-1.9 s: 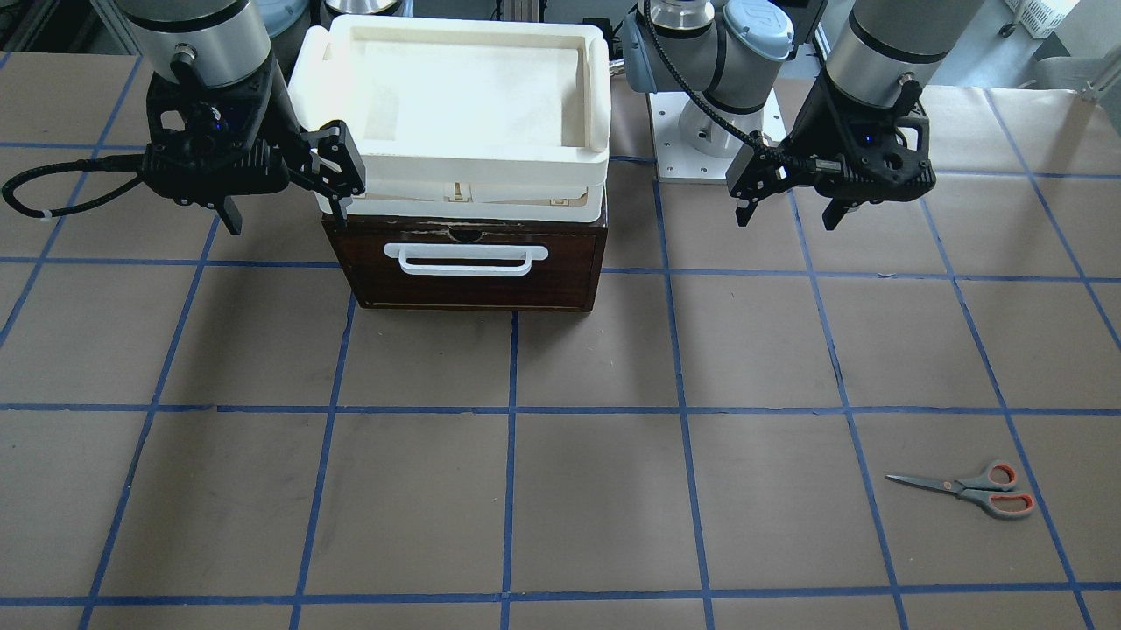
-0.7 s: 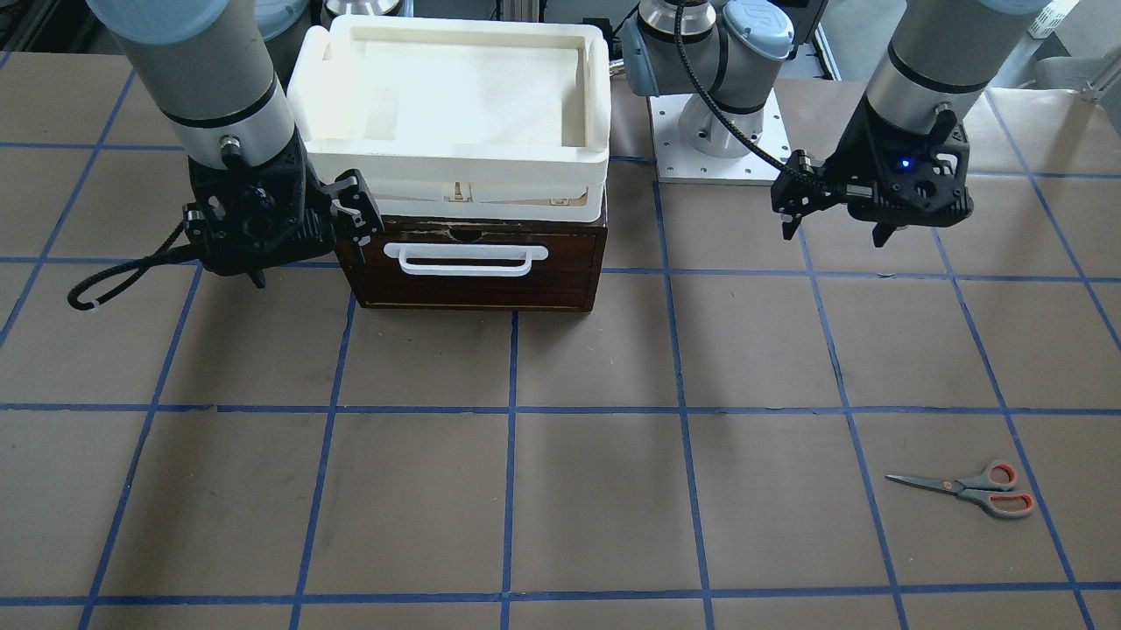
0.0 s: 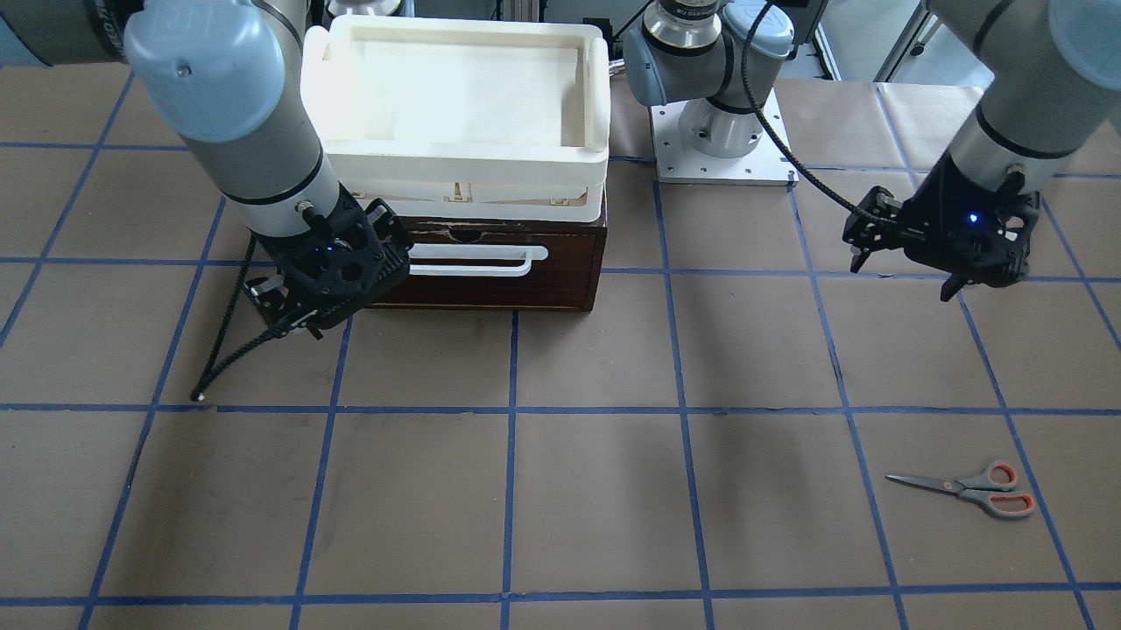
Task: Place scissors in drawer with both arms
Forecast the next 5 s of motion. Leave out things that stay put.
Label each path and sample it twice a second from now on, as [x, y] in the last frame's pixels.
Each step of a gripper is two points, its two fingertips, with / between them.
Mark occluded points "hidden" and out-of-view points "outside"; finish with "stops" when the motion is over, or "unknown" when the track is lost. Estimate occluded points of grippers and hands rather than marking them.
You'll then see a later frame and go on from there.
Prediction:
orange-handled scissors: [974, 488] [974, 488] [974, 488] [974, 488] [974, 488] [974, 488] [974, 490] [975, 492] [974, 494] [969, 483] [963, 457]
robot's left gripper: [952, 319]/[876, 284] [995, 373]/[932, 323] [998, 432]/[948, 375] [990, 477]/[956, 415] [987, 506]/[960, 444] [975, 519]/[957, 464] [968, 521]/[951, 468] [963, 511]/[955, 485] [968, 512]/[960, 488] [954, 506]/[948, 480] [935, 484]/[930, 458]
robot's right gripper: [399, 274]/[339, 331] [408, 209]/[361, 272] [409, 232]/[378, 303] [427, 257]/[422, 330] [444, 264]/[449, 334] [456, 266]/[460, 335] [463, 261]/[466, 328] stops

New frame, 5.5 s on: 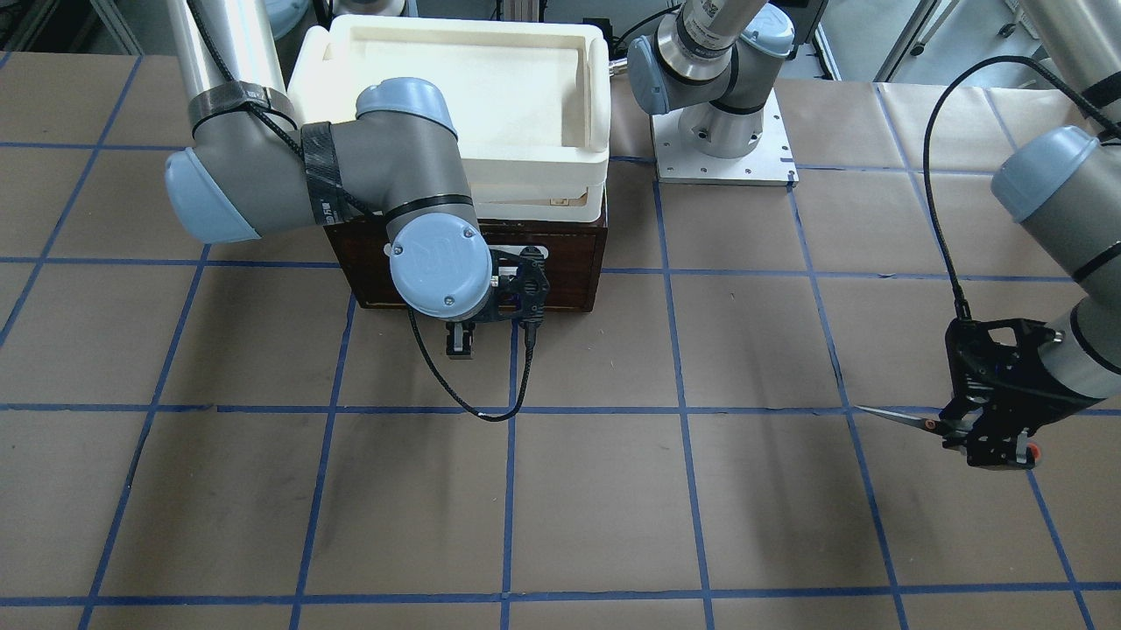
orange-handled scissors: [956, 430] [950, 418] [948, 415] [946, 413] stops
wooden drawer with white handle: [469, 227] [469, 227] [469, 231] [468, 235] [468, 239] [467, 250] [467, 262] [466, 275] [465, 285] [464, 295] [463, 304]
robot's left gripper: [943, 448]/[939, 421] [937, 434]/[933, 407] [935, 430]/[931, 403] [935, 430]/[931, 403] [932, 428]/[928, 401] stops
robot's right gripper: [466, 262]/[464, 328] [465, 265]/[464, 331] [466, 270]/[465, 336] [468, 284]/[468, 351] [466, 299]/[466, 366] [467, 324]/[468, 392] [463, 336]/[463, 406] [462, 355]/[462, 425] [461, 371]/[461, 442] [460, 385]/[459, 457] [459, 397]/[459, 470]

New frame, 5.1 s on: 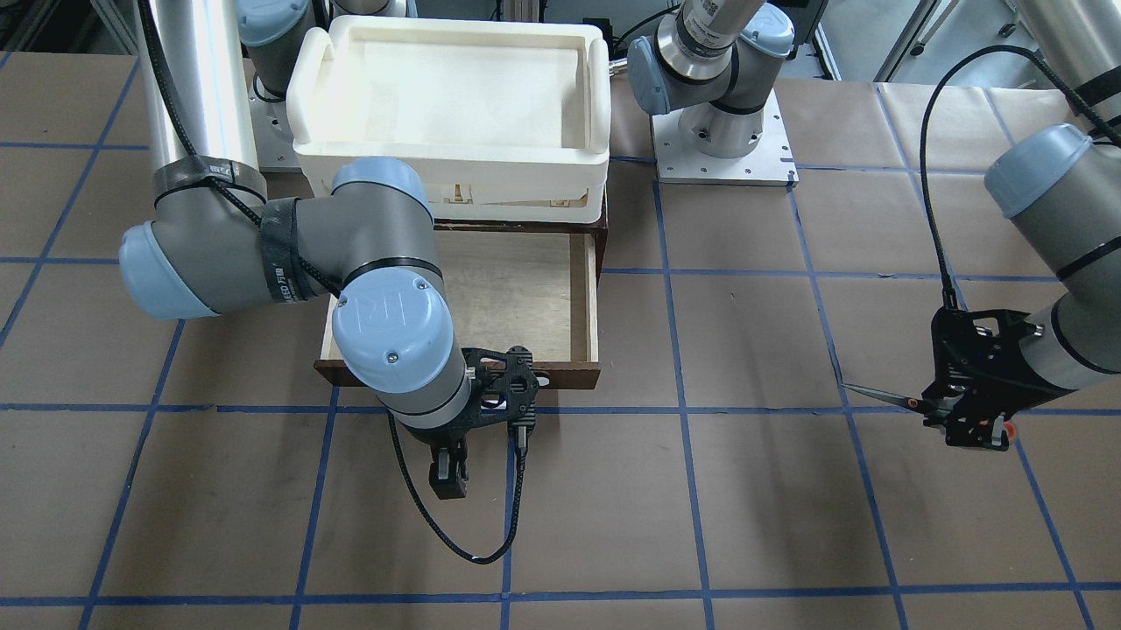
orange-handled scissors: [939, 409] [938, 409] [937, 409] [899, 411] [851, 412] [769, 391] [664, 353] [568, 319] [538, 306] [520, 306] [515, 320]
robot's left gripper: [924, 425]/[922, 399] [924, 425]/[922, 399] [923, 424]/[921, 398] [913, 425]/[911, 399] [838, 426]/[838, 398] [733, 403]/[734, 375] [620, 361]/[624, 335] [555, 331]/[561, 306] [522, 313]/[530, 289] [498, 306]/[506, 284] [494, 309]/[505, 280]
robot's right gripper: [459, 398]/[458, 471] [459, 403]/[458, 476] [462, 403]/[460, 477] [449, 392]/[443, 468] [410, 349]/[388, 428] [372, 282]/[330, 356] [362, 272]/[290, 329] [339, 260]/[254, 305] [337, 258]/[254, 304] [341, 265]/[251, 295] [330, 269]/[234, 287]

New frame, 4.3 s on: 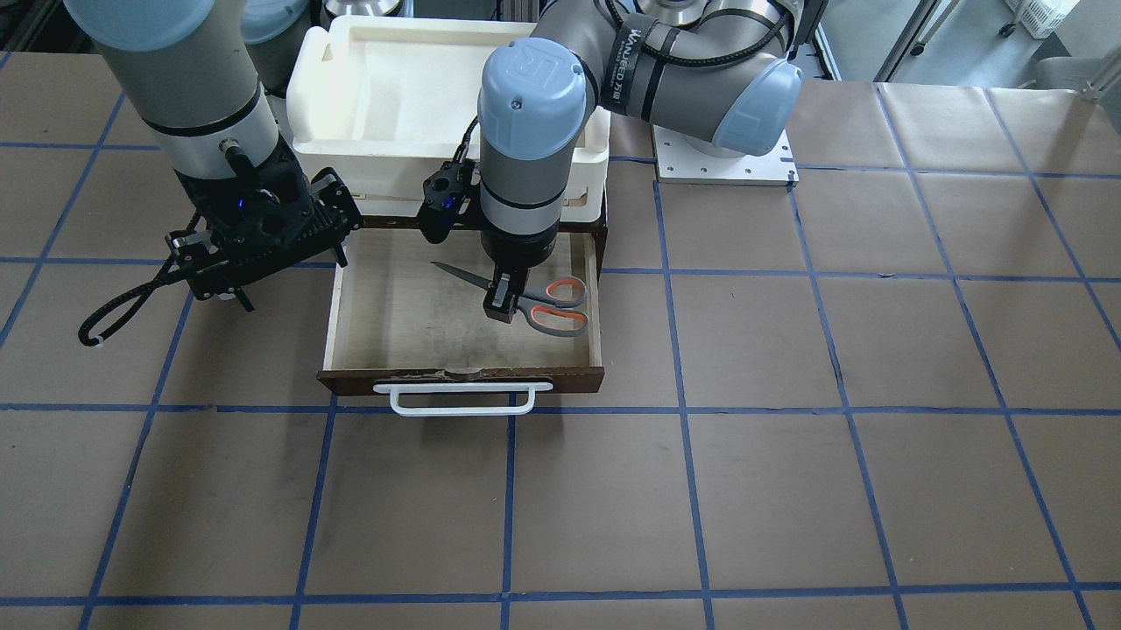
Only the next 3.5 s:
orange-handled scissors: [522, 299] [517, 313] [512, 328] stops
robot's left gripper: [507, 307]/[515, 284] [495, 306]/[504, 283] [495, 312]/[511, 267] [560, 317]/[541, 265] [703, 319]/[634, 282] [809, 303]/[722, 287] [842, 285]/[757, 279] [836, 275]/[753, 270]
robot's right gripper: [340, 261]/[253, 300] [340, 268]/[246, 292] [317, 266]/[219, 279] [317, 261]/[220, 274] [315, 249]/[217, 260] [310, 212]/[209, 222] [314, 198]/[216, 209] [314, 196]/[216, 207]

